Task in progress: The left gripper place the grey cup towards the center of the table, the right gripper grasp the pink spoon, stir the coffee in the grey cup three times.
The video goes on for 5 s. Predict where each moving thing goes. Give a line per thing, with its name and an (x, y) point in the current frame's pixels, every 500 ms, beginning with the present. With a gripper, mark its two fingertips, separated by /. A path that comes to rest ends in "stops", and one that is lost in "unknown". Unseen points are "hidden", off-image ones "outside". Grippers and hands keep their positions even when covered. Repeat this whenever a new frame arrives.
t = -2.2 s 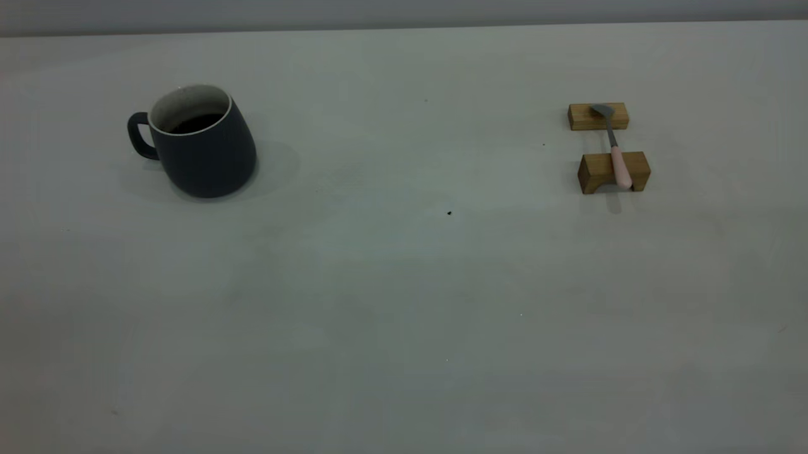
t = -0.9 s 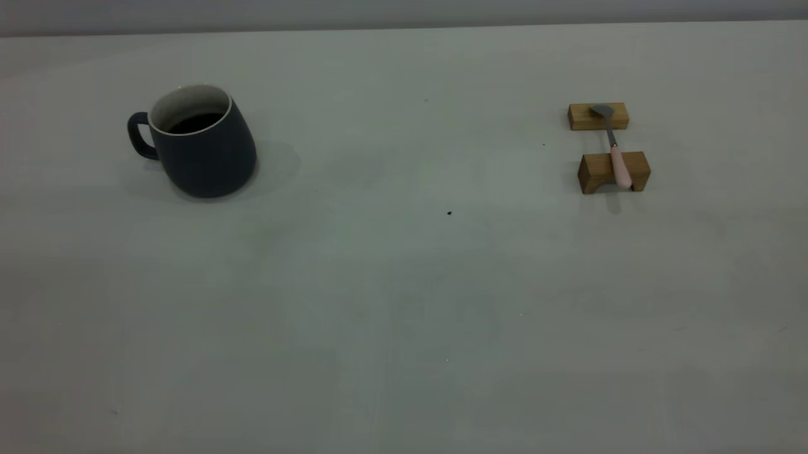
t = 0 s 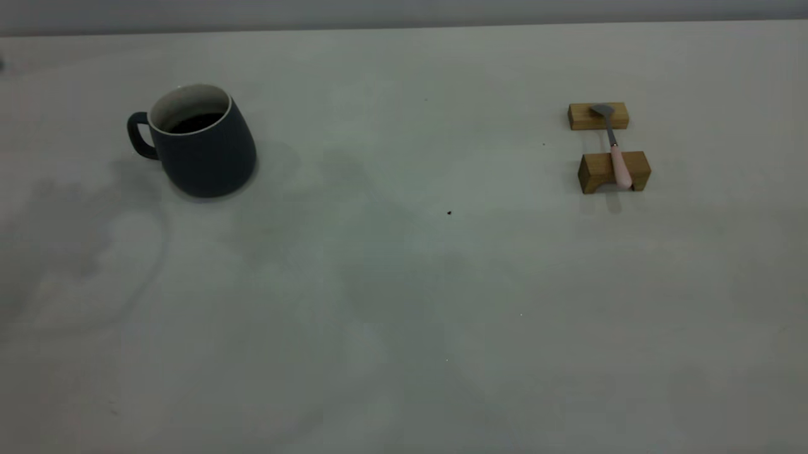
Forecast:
dark grey coffee cup: (197, 141) (197, 141) (210, 142) (275, 147) (345, 160) (361, 165) stops
robot's left gripper: outside (112, 76)/(99, 118) (154, 117)/(138, 147) (226, 127)/(220, 143) (312, 141)/(305, 159) (294, 90)/(287, 138) outside outside outside outside outside

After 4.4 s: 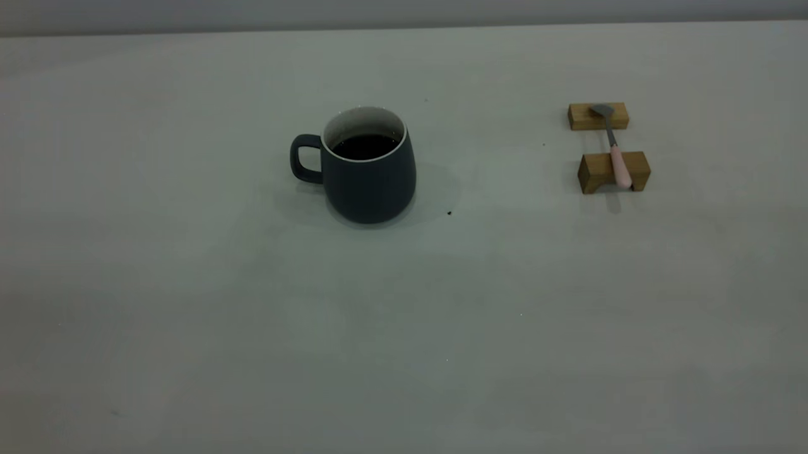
robot's right gripper: outside outside outside outside outside (770, 22)/outside (633, 144)/(685, 141) (600, 166)/(648, 160) (607, 187)/(639, 182) (625, 89)/(638, 88) outside

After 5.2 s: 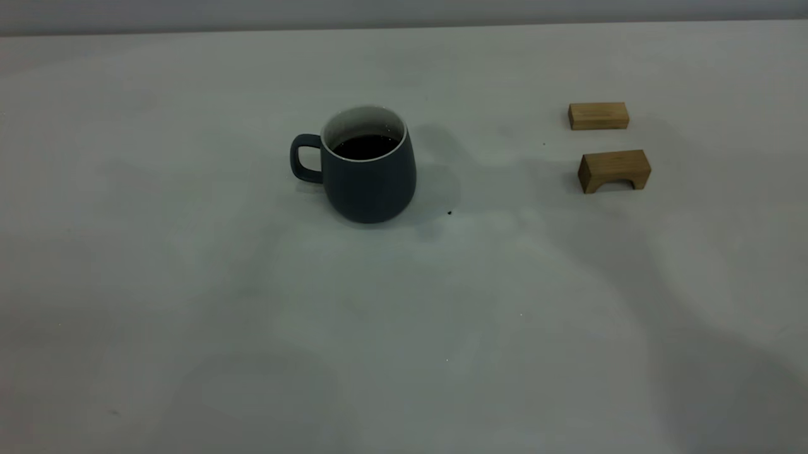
pink-handled spoon: hidden (303, 49) (323, 76) (343, 104) (349, 113) (348, 113) (377, 120) (365, 116) (353, 113) (348, 122) (348, 141)
robot's right gripper: outside outside/(250, 1) (304, 33)/(301, 44) (346, 43)/(344, 52) (315, 45)/(315, 57) (316, 57)/(315, 67) (348, 76)/(348, 86) (314, 60)/(315, 73) (329, 71)/(330, 83) (334, 68)/(335, 80) (327, 72)/(341, 123)

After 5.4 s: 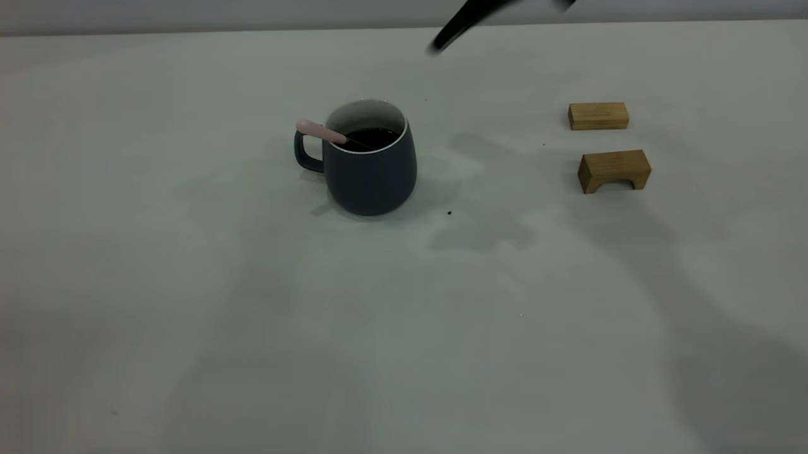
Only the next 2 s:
robot's right gripper: outside/(439, 45) outside outside outside outside

